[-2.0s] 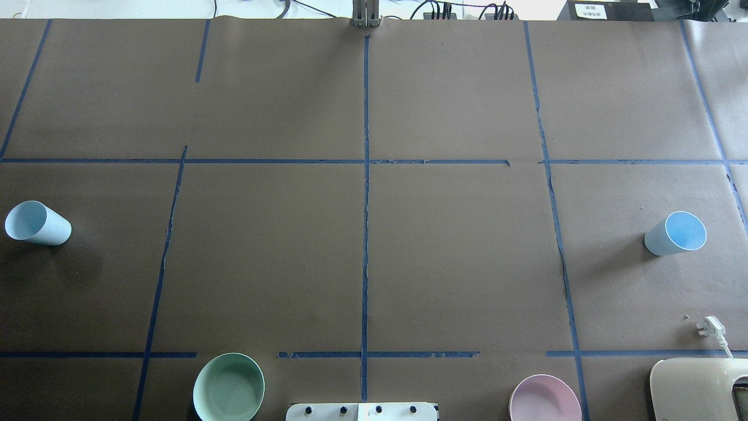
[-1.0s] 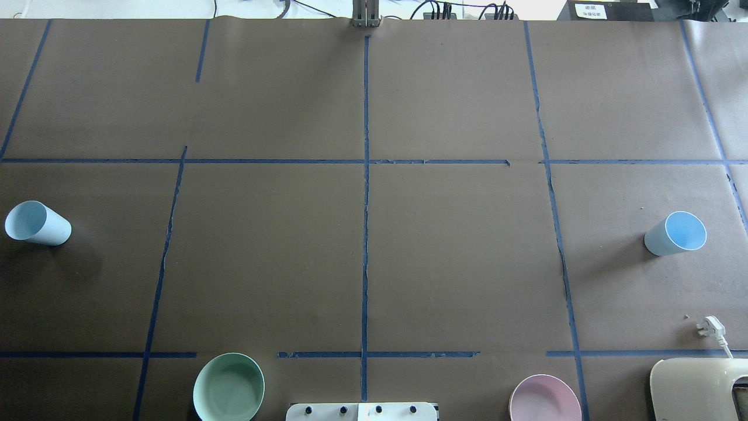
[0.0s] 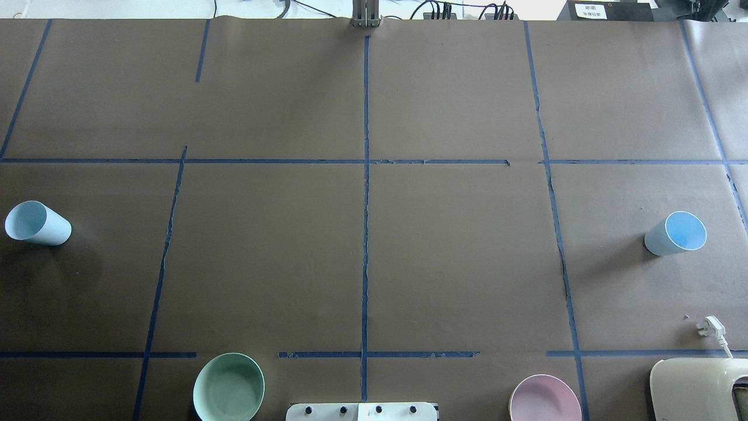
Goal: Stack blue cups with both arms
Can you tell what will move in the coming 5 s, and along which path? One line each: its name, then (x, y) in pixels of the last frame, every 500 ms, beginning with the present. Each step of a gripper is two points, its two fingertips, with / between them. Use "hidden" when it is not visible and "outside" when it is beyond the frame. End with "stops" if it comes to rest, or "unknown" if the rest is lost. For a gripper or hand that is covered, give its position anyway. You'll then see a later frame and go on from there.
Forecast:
pale blue cup: (39, 223) (39, 223) (39, 223) (62, 210) (117, 178) (275, 183) (344, 210) (361, 223) (363, 226) stops
robot's left gripper: outside outside/(15, 204) outside/(33, 222) (10, 228)/(31, 229) (74, 197)/(75, 196) (262, 191)/(264, 190) (337, 219)/(338, 219) (345, 230)/(346, 230) (347, 232)/(349, 232) (351, 233)/(352, 232) (347, 225)/(367, 220)

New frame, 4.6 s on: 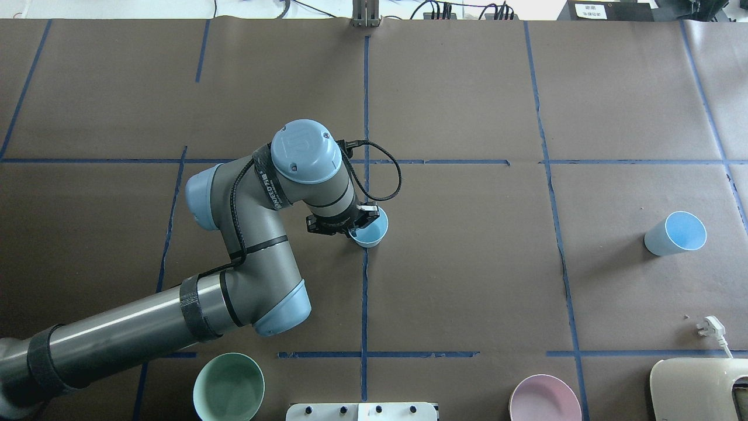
blue cup: (676, 234) (676, 234) (676, 234) (676, 234) (677, 234) (679, 235) (671, 223) (600, 189) (508, 151) (407, 175) (385, 186)
robot's left gripper: (351, 233)/(353, 232) (345, 221)/(371, 215) (330, 190)/(375, 178) (328, 187)/(373, 174) (327, 179)/(372, 166) (326, 177)/(371, 163) (320, 169)/(366, 154) (266, 147)/(312, 129) (176, 133)/(222, 116) (153, 136)/(198, 121) (153, 138)/(199, 122)
robot's right gripper: outside outside (720, 212)/outside (695, 224)/(733, 224) (687, 234)/(724, 233) (685, 241)/(711, 241) (677, 227)/(679, 227) (641, 176)/(642, 176) (522, 159)/(523, 159) (420, 181)/(422, 181) (404, 190)/(406, 190)

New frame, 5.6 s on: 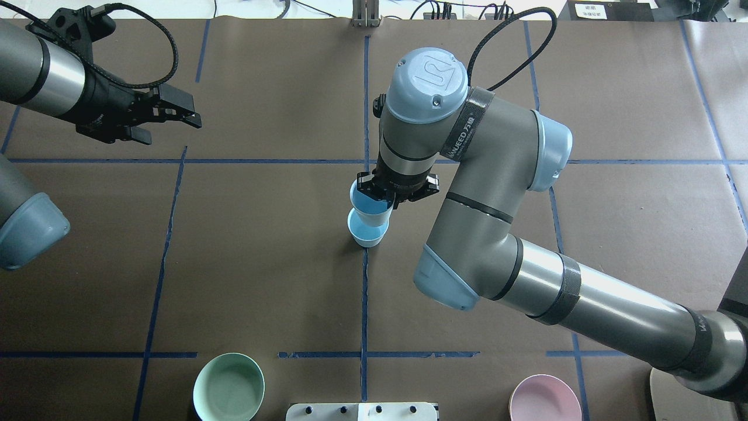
blue cup: (372, 201) (368, 208) (366, 212) (368, 219) stops
robot's left gripper: (153, 138)/(199, 123) (154, 139)/(200, 123) (154, 138)/(199, 123) (154, 138)/(199, 122) (131, 148)/(177, 137) (42, 143)/(90, 146) outside outside outside outside outside
robot's right gripper: (391, 204)/(393, 204) (388, 212)/(389, 212) (386, 214)/(388, 214) (373, 214)/(398, 214) (418, 186)/(470, 187) (574, 161)/(623, 153) (730, 159)/outside outside outside outside outside

